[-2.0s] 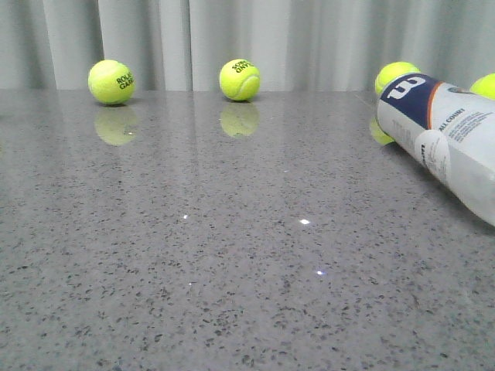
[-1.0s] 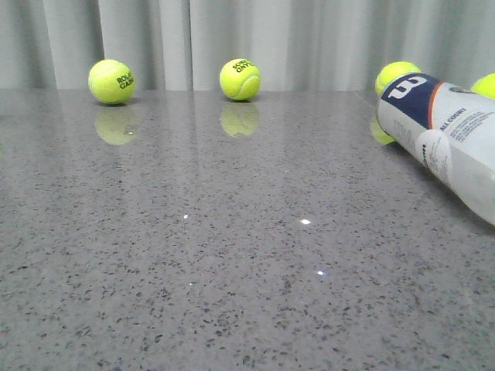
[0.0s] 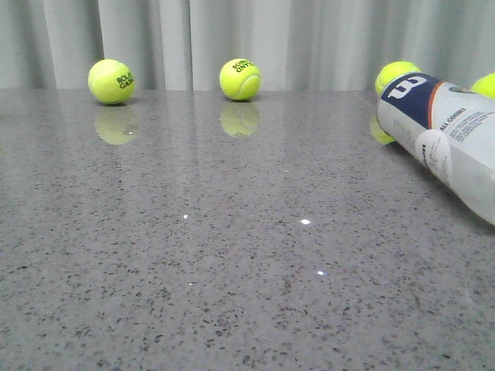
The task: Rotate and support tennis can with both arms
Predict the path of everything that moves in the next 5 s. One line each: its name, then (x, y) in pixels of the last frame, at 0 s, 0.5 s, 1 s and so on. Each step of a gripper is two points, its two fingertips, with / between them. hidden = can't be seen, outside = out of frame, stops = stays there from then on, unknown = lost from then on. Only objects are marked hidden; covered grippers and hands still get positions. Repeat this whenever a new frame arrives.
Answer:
white and blue tennis ball can: (452, 143) (427, 109) (402, 75) (377, 42) (313, 97) (306, 128) (304, 133) (311, 142) (321, 158) (315, 150) (306, 137)
robot's right gripper: outside (461, 148)/outside (457, 168)/outside (371, 72)/(397, 62) (333, 168)/(321, 137) (332, 182)/(317, 145) (333, 172)/(318, 135) (360, 38)/(357, 22) (371, 26)/(371, 26) outside outside

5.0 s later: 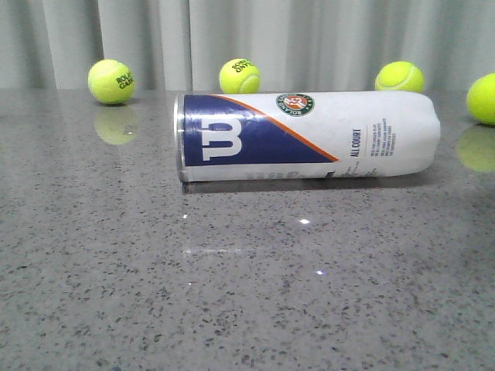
white and blue tennis ball can: (306, 137) (308, 141) (311, 145) (313, 149) (306, 138) (316, 152) (320, 158) (337, 108) (372, 18) (264, 22) (156, 61)
robot's left gripper: outside outside outside outside outside (65, 86)/(95, 24) (228, 143)/(258, 79) (271, 39)/(272, 33) outside outside outside

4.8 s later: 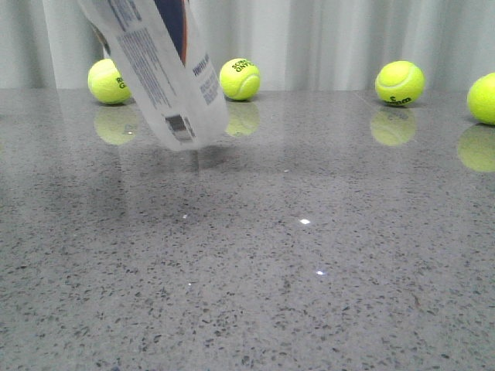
white and blue tennis ball can: (155, 54) (159, 70) (163, 84) (172, 86) (181, 88) stops

